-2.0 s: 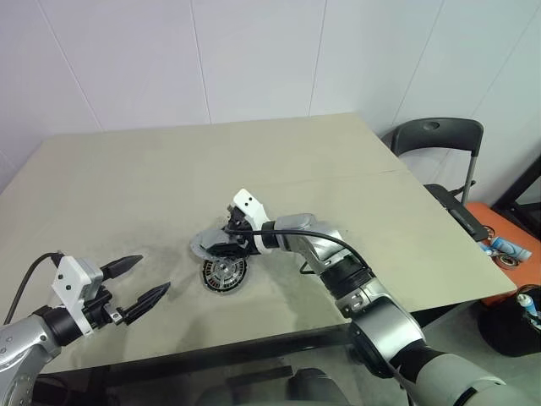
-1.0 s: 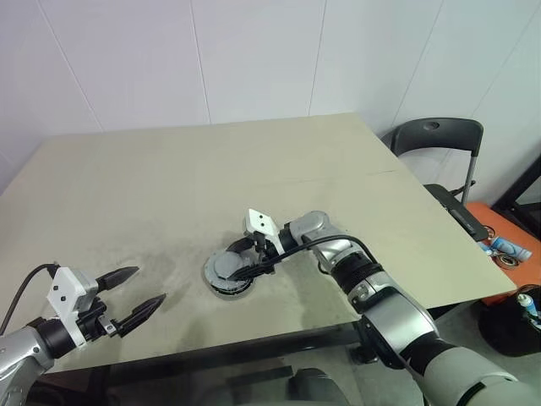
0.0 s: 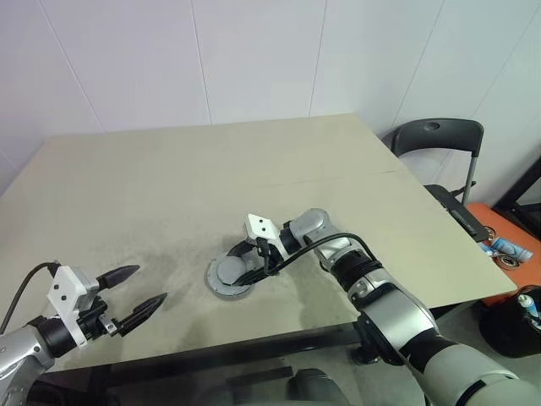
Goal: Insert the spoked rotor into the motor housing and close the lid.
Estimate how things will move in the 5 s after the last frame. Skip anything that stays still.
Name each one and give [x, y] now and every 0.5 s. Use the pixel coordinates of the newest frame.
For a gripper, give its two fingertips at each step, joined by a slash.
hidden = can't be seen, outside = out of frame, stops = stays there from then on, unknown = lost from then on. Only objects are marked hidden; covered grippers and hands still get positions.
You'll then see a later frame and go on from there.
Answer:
left gripper: [140, 266]/[167, 293] [169, 264]/[185, 281] [203, 261]/[207, 266] [215, 270]/[219, 272] [214, 272]/[218, 274] [215, 274]/[219, 277] [215, 274]/[219, 277] [214, 274]/[218, 277] [214, 274]/[218, 277] [212, 275]/[216, 278] [180, 250]/[180, 255]
right gripper: [227, 256]/[231, 285] [229, 256]/[232, 285] [229, 255]/[233, 285] [229, 255]/[233, 285] [230, 253]/[234, 285] [265, 235]/[257, 251] [260, 253]/[267, 263] [243, 260]/[260, 271] [241, 261]/[257, 273] [243, 261]/[251, 270] [238, 260]/[248, 268]

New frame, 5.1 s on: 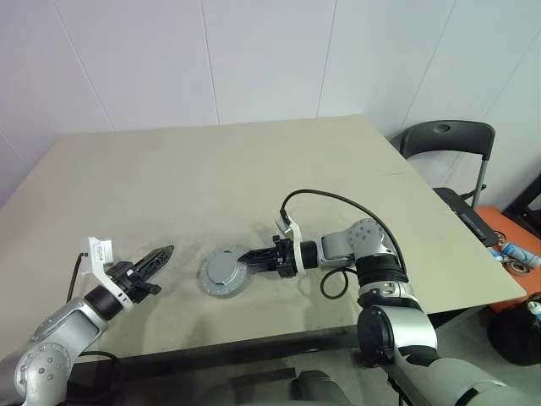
gray round lid: [223, 270] [229, 236] [218, 227] [198, 228] [194, 237] [192, 239] [168, 240] [139, 237] [129, 242] [128, 247] [131, 248]
motor housing with spoked rotor: [224, 275] [229, 241] [230, 233] hidden hidden hidden hidden [134, 242] [130, 246] [130, 251] hidden
left gripper: [174, 245]/[172, 250] [185, 258]/[183, 266] [184, 249]/[185, 261] [185, 234]/[187, 251] [188, 231]/[185, 249] [185, 232]/[182, 250] [161, 233]/[159, 248] [133, 230]/[132, 244] [122, 231]/[124, 250] [122, 230]/[124, 258] [139, 234]/[147, 254]
right gripper: [238, 260]/[247, 268] [243, 229]/[252, 236] [233, 218]/[243, 226] [216, 217]/[227, 226] [211, 222]/[223, 232] [207, 217]/[220, 232] [226, 215]/[231, 237] [251, 216]/[242, 244] [256, 217]/[244, 246] [258, 218]/[246, 246] [265, 217]/[254, 245]

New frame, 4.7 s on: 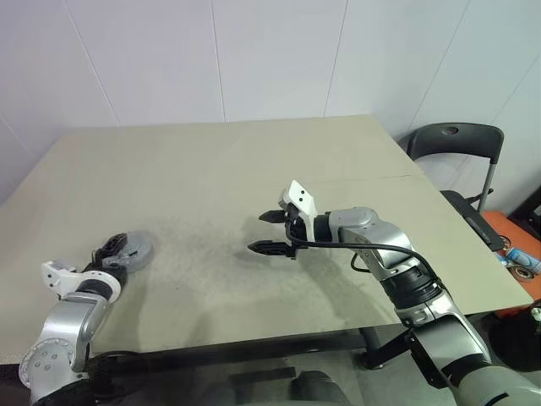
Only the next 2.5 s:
gray round lid: [128, 249] [134, 247] [140, 246] stops
left gripper: [124, 233]/[126, 263] [149, 235]/[162, 249] [174, 236]/[197, 234] [175, 229]/[203, 234] [171, 224]/[199, 239] [172, 224]/[200, 240]
right gripper: [259, 218]/[247, 246] [269, 217]/[258, 245] [280, 215]/[269, 244] [287, 219]/[277, 248] stops

